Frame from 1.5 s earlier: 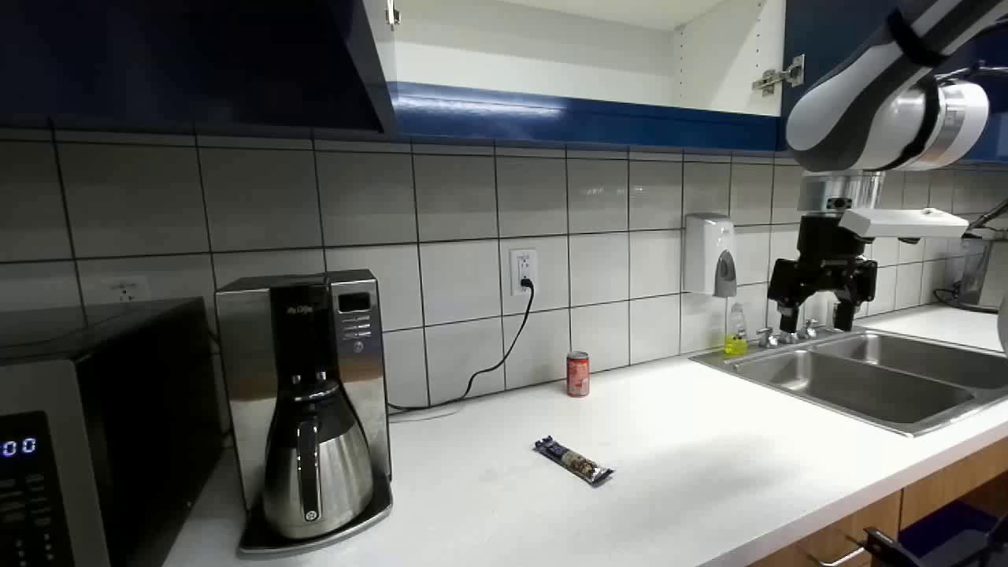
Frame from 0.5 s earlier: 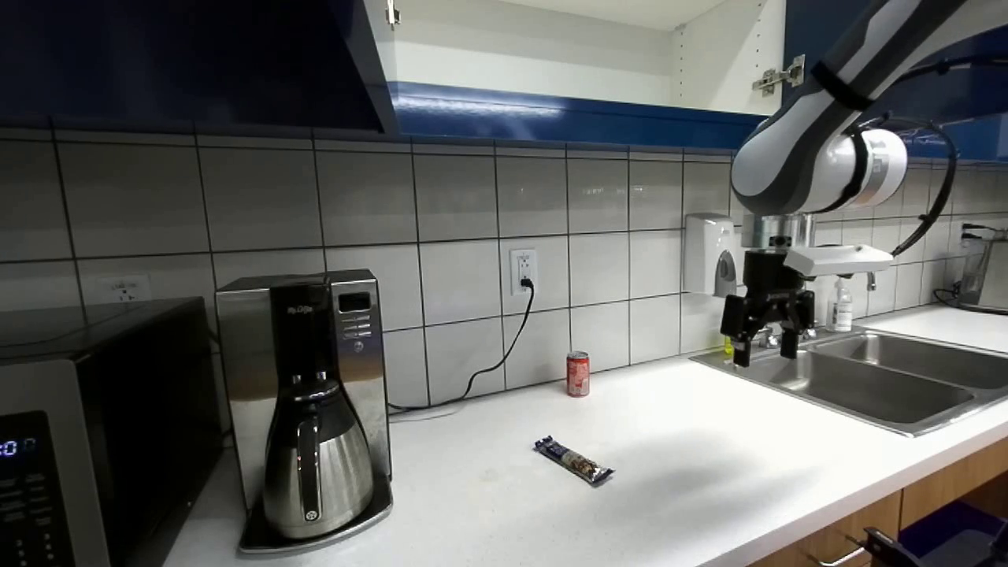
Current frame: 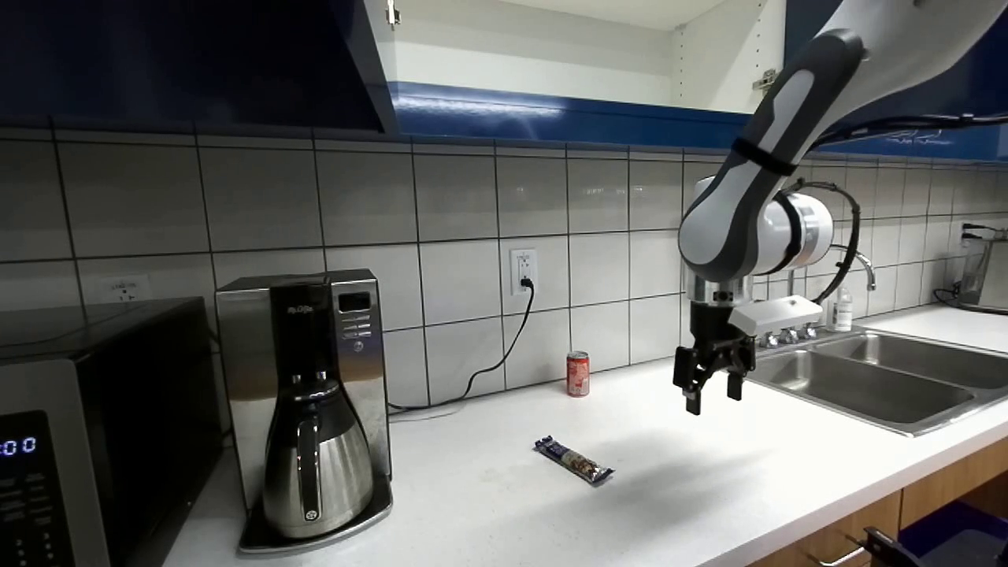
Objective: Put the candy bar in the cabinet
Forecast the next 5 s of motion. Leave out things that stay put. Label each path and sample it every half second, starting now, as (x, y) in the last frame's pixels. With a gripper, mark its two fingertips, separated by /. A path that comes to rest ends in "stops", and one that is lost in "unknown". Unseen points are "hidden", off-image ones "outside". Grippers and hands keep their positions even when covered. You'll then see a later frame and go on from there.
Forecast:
gripper: (732, 397)/(697, 412) (692, 417)/(659, 433) (677, 422)/(644, 439) (679, 420)/(646, 437) (670, 421)/(638, 438) (652, 432)/(621, 451) (631, 438)/(603, 458) (612, 443)/(585, 465) (601, 446)/(573, 468) (593, 448)/(565, 470) (582, 457)/(569, 468)

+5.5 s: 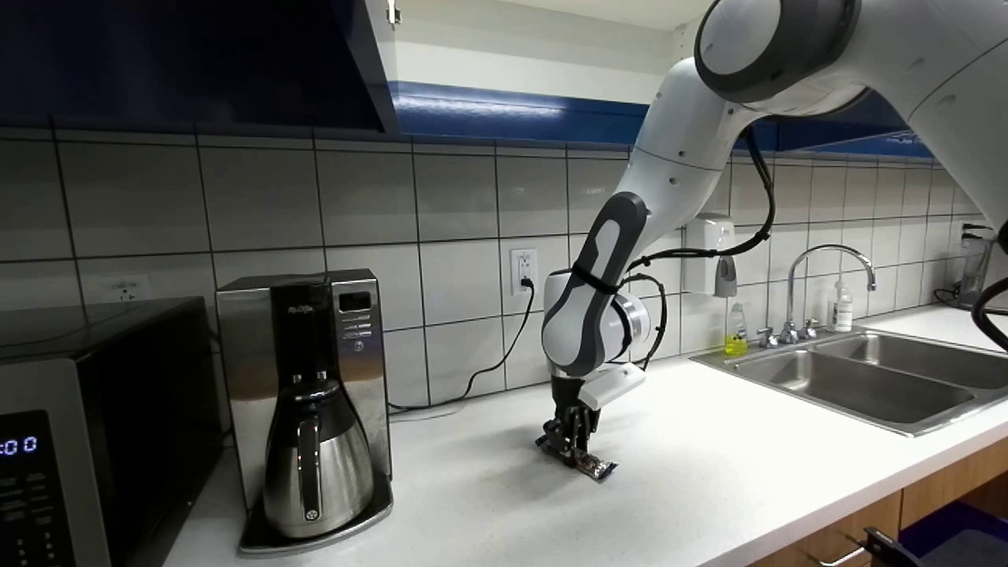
dark blue wrapped candy bar: (575, 458) (580, 454) (587, 435) (607, 422) (640, 408) (666, 370) (668, 302) (665, 225) (656, 136) (645, 64) (625, 55)
gripper: (580, 457)/(571, 465) (585, 454)/(575, 462) (593, 436)/(583, 443) (610, 424)/(599, 431) (647, 412)/(634, 417) (679, 382)/(665, 386) (684, 316)/(669, 319) (675, 226)/(660, 228) (666, 130)/(651, 130) (649, 71)/(634, 69) (632, 61)/(616, 59)

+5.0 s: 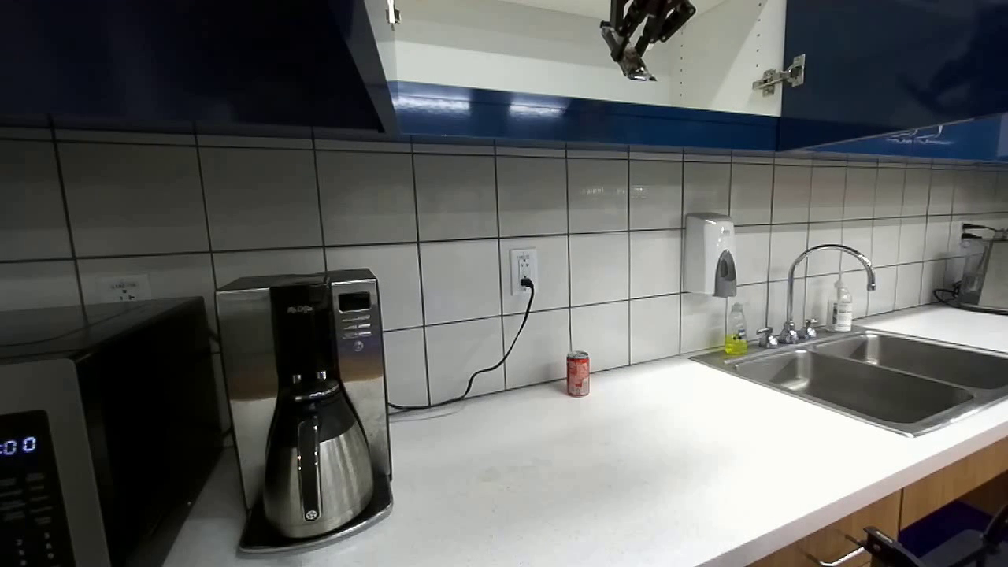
dark blue wrapped candy bar: (625, 55) (608, 65) (594, 78) (590, 83) (592, 95) stops
gripper: (632, 61)/(616, 59) (614, 72)/(599, 70) (601, 85)/(586, 83) (594, 83)/(579, 81) (603, 81)/(569, 76) (610, 82)/(568, 76) (621, 73)/(579, 65) (642, 65)/(598, 56) (669, 78)/(624, 67) (700, 151)/(654, 141) (715, 227)/(668, 223)

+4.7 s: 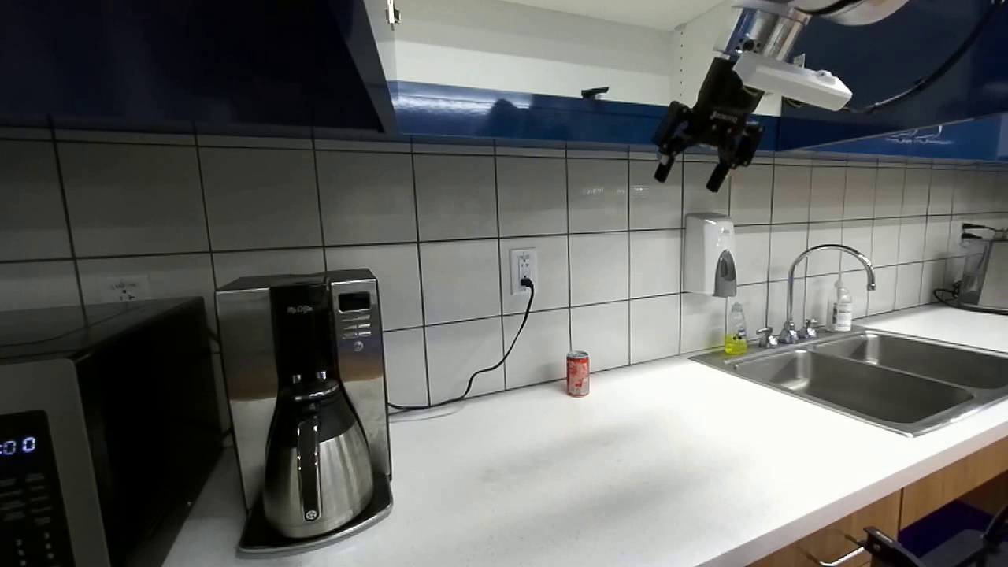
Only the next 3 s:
gripper: (708, 189)/(662, 182) (717, 258)/(670, 256) (716, 306)/(669, 309) (700, 339)/(655, 345) (675, 364)/(632, 373) (666, 377)/(624, 389) (665, 378)/(624, 390)

